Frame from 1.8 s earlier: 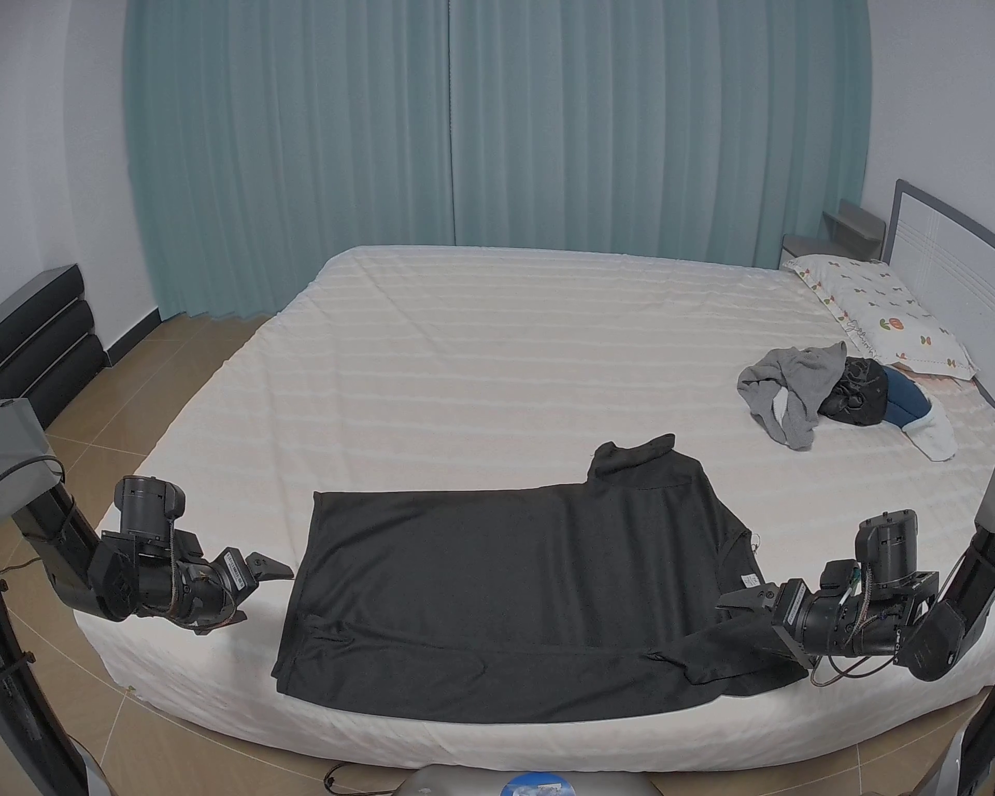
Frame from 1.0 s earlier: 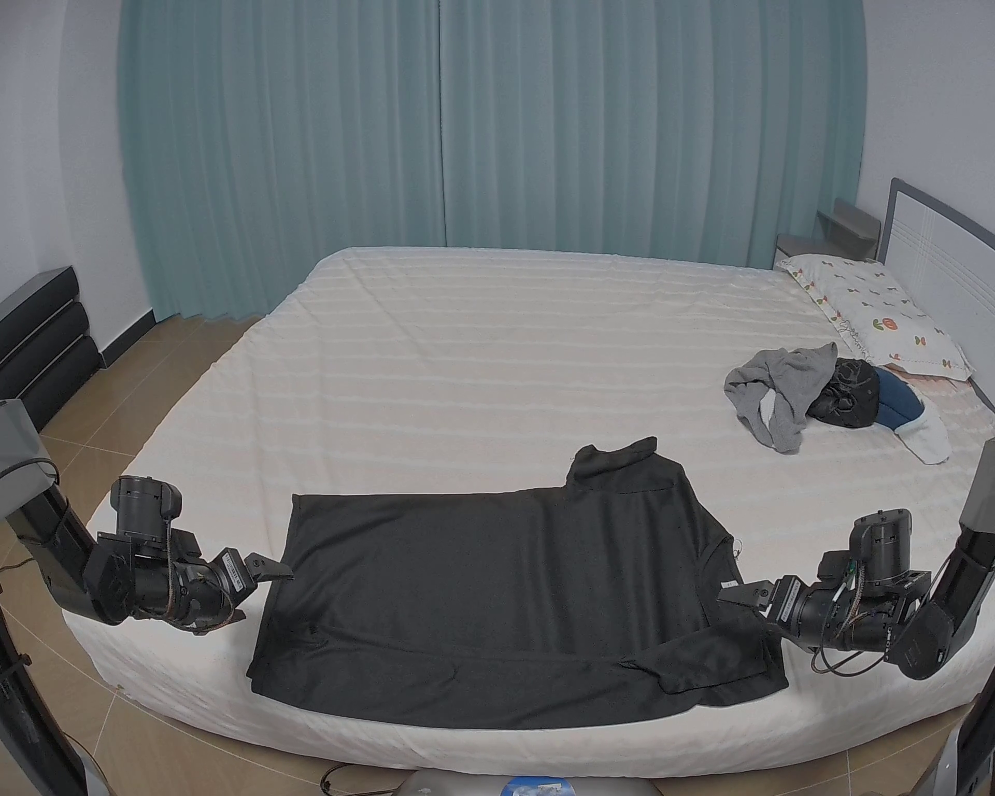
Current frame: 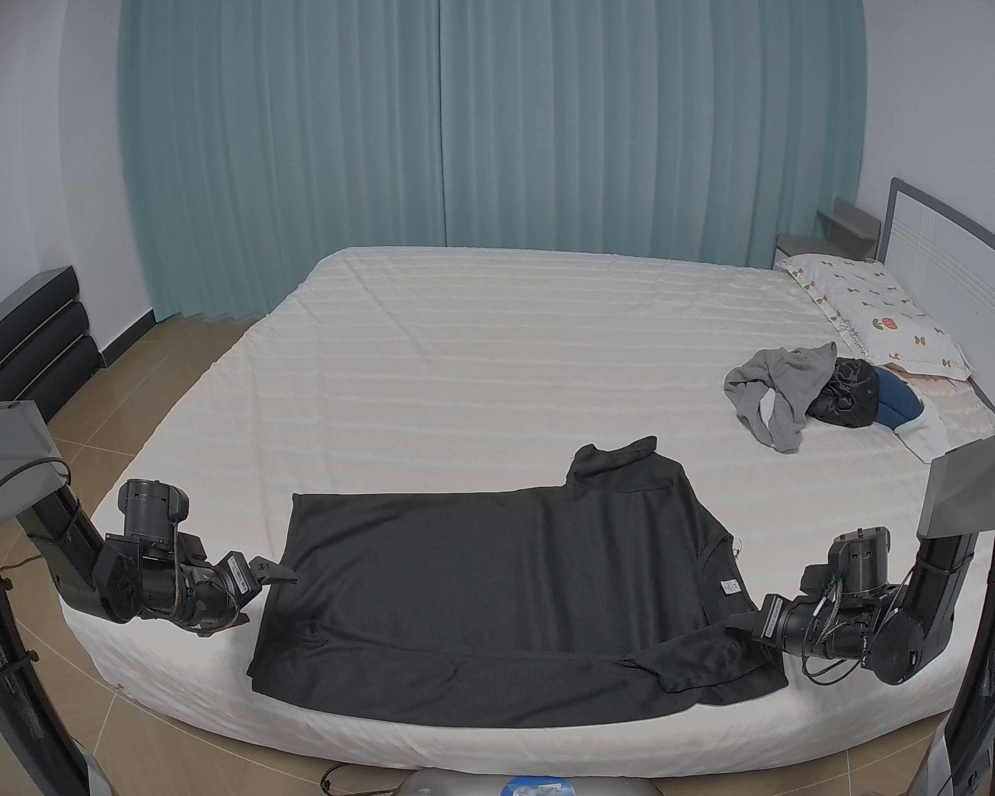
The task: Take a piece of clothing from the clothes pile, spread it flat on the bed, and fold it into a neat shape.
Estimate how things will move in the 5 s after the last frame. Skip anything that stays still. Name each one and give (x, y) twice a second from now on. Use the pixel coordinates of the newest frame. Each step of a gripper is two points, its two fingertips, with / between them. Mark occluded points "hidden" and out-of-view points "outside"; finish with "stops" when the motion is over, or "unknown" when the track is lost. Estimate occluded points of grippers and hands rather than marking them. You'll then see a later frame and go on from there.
robot's left gripper: (247, 617)/(293, 579) (248, 617)/(294, 579) (249, 618)/(295, 580) (261, 619)/(308, 582) (280, 612)/(282, 610) (260, 606)/(262, 604) (269, 604)/(272, 602) (271, 605)/(274, 603) (272, 607)/(274, 605) (273, 607)/(276, 605) (267, 610)/(283, 597)
robot's right gripper: (732, 613)/(744, 619) (751, 619)/(753, 620) (745, 621)/(764, 629) (730, 613)/(774, 637) (733, 605)/(776, 628) (731, 603)/(774, 628) (731, 603)/(774, 628) (706, 600)/(751, 622) (730, 617)/(733, 618) (749, 607)/(752, 608) (742, 603)/(757, 612)

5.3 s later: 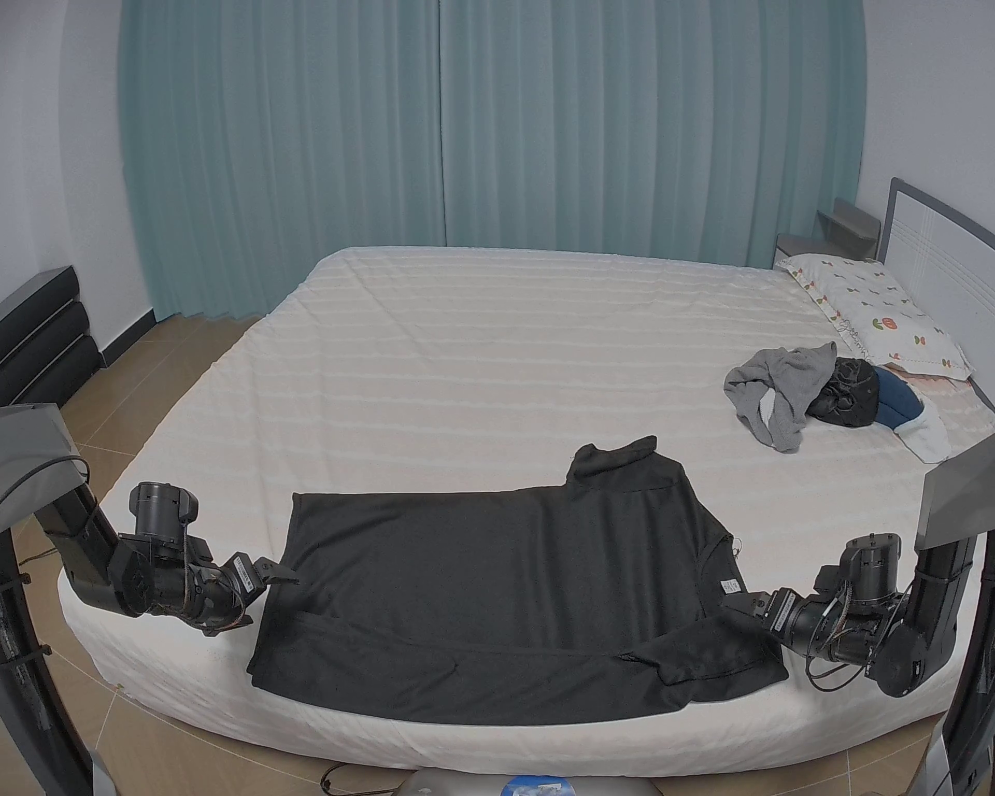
robot's left gripper: (251, 619)/(296, 580) (246, 611)/(288, 568) (244, 575)/(286, 532) (273, 503)/(314, 464) (283, 515)/(327, 483) (300, 504)/(302, 502) (297, 499)/(300, 497) (298, 503)/(300, 501) (298, 505)/(300, 503) (295, 502)/(297, 500) (285, 489)/(287, 487)
robot's right gripper: (728, 594)/(770, 621) (734, 590)/(773, 620) (731, 595)/(770, 625) (728, 600)/(768, 629) (720, 609)/(760, 636) (711, 588)/(754, 614) (689, 538)/(741, 559) (675, 476)/(727, 495) (662, 463)/(712, 481) (685, 471)/(688, 472) (702, 453)/(704, 455)

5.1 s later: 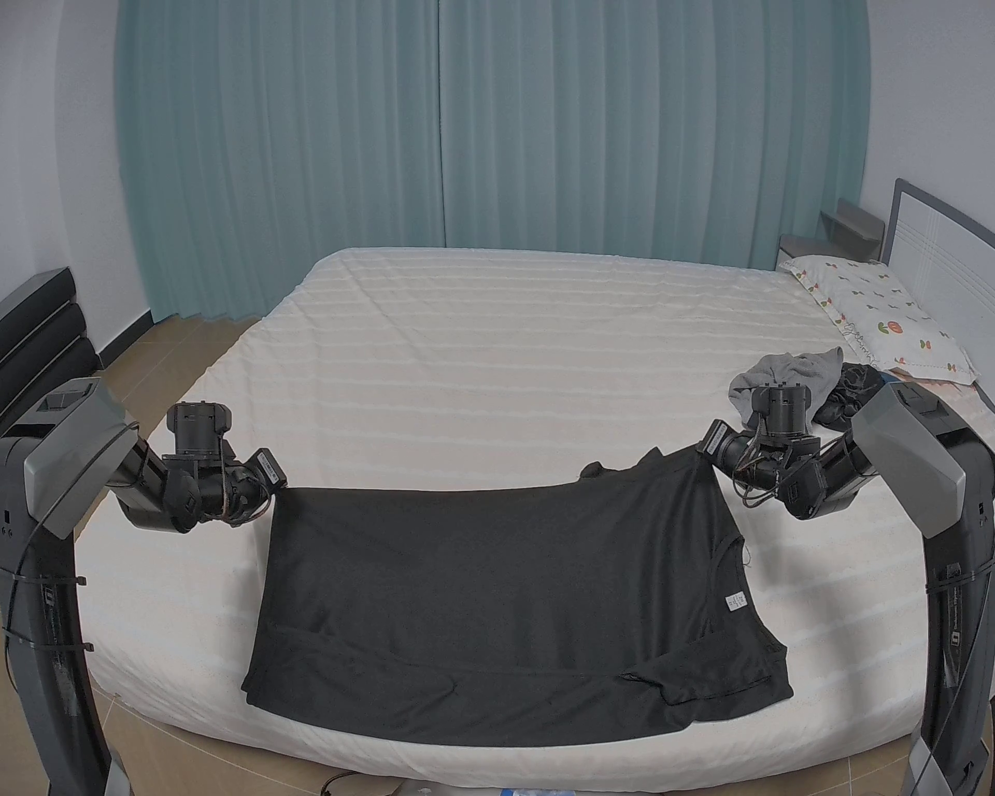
black shirt: (512, 606) (510, 597) (507, 605) (508, 614) (508, 601) (512, 590) (516, 614) (518, 636) (519, 639) stops
robot's left gripper: (281, 486)/(284, 484) (270, 475)/(272, 473) (270, 472)/(272, 470) (261, 481)/(263, 479) (256, 467)/(258, 465) (260, 449)/(262, 447) (260, 477)/(263, 475) (257, 552)/(261, 551) (251, 583)/(280, 577) (238, 551)/(286, 518) (257, 547)/(299, 510)
robot's right gripper: (704, 441)/(707, 443) (711, 428)/(713, 431) (711, 452)/(713, 454) (729, 480)/(732, 482) (745, 452)/(747, 455) (740, 428)/(742, 430) (745, 463)/(747, 465) (744, 547)/(747, 548) (733, 593)/(741, 595) (725, 543)/(767, 565) (720, 530)/(758, 562)

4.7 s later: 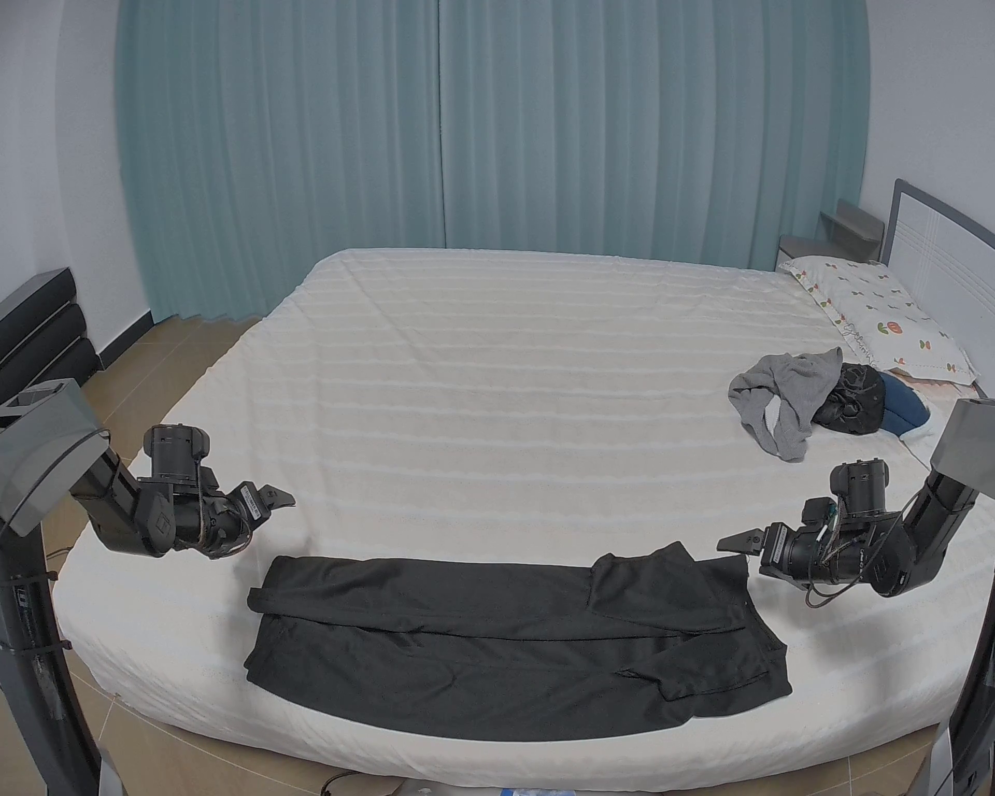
robot's left gripper: (246, 537)/(291, 503) (264, 559)/(301, 527) (278, 546)/(281, 544) (281, 542)/(288, 534) (268, 567)/(310, 530) (288, 552)/(290, 550) (282, 533)/(284, 531) (282, 534)/(284, 532) (281, 534)/(283, 532) (278, 537)/(280, 535) (265, 556)/(294, 519)
robot's right gripper: (723, 538)/(763, 563) (719, 532)/(756, 564) (714, 542)/(752, 573) (713, 543)/(751, 574) (711, 544)/(749, 575) (710, 543)/(749, 573) (716, 525)/(753, 561) (708, 525)/(746, 560) (728, 550)/(731, 552) (742, 531)/(744, 533) (724, 511)/(756, 541)

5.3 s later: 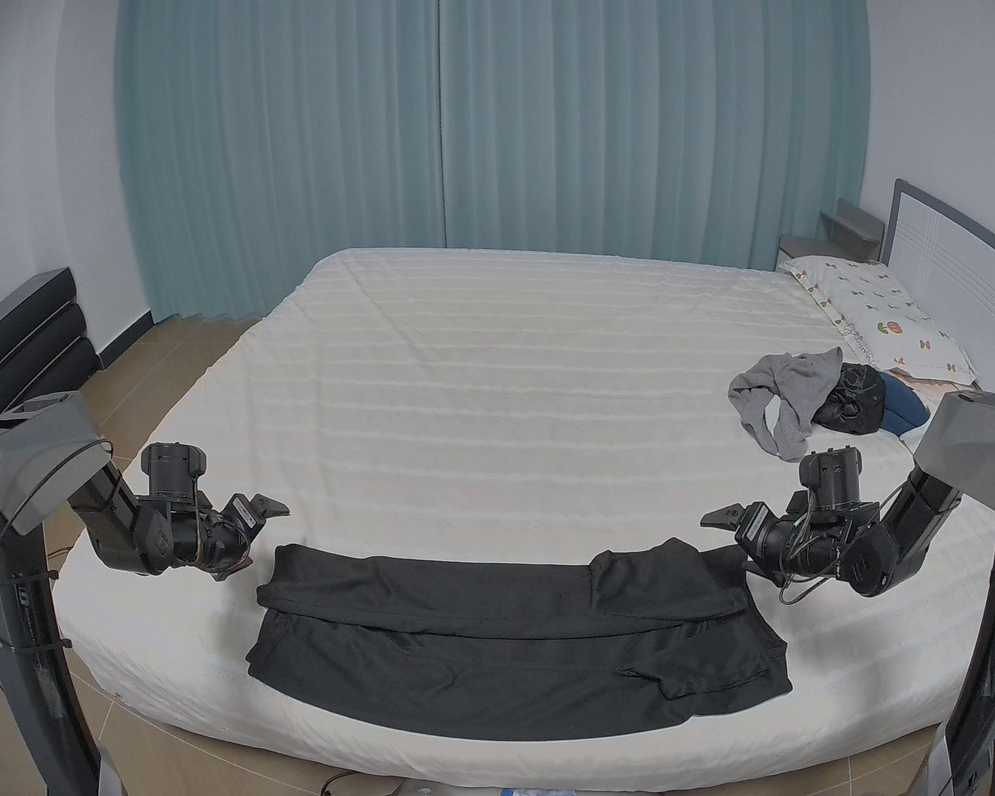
robot's left gripper: (251, 560)/(287, 513) (249, 610)/(292, 566) (261, 604)/(305, 560) (277, 583)/(279, 580) (274, 571)/(276, 568) (273, 568)/(276, 566) (270, 520)/(272, 517) (262, 447)/(265, 444) (261, 537)/(264, 536) (267, 593)/(270, 592) (248, 609)/(292, 593)
robot's right gripper: (708, 513)/(747, 556) (708, 546)/(747, 595) (708, 552)/(746, 600) (711, 553)/(750, 601) (699, 567)/(741, 612) (711, 582)/(721, 592) (728, 534)/(730, 536) (743, 481)/(745, 484) (744, 549)/(746, 551) (734, 596)/(737, 598) (724, 598)/(743, 610)

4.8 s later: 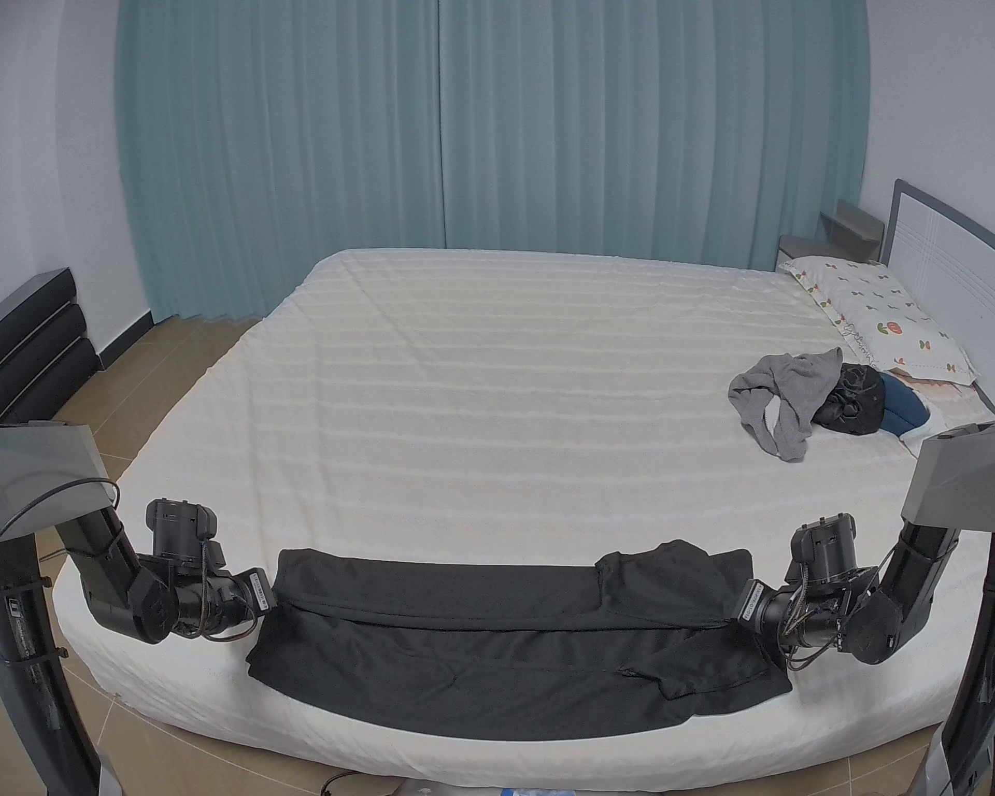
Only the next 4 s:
robot's left gripper: (267, 601)/(274, 598) (236, 582)/(287, 553) (267, 561)/(309, 518) (283, 570)/(325, 535) (286, 556)/(288, 553) (281, 550)/(283, 547) (282, 550)/(285, 547) (283, 552)/(285, 550) (260, 575)/(302, 531)
robot's right gripper: (731, 608)/(733, 610) (718, 544)/(759, 587) (720, 521)/(752, 573) (731, 524)/(762, 576) (734, 526)/(764, 577) (729, 533)/(760, 582) (738, 548)/(743, 555) (746, 538)/(748, 541) (734, 518)/(764, 567)

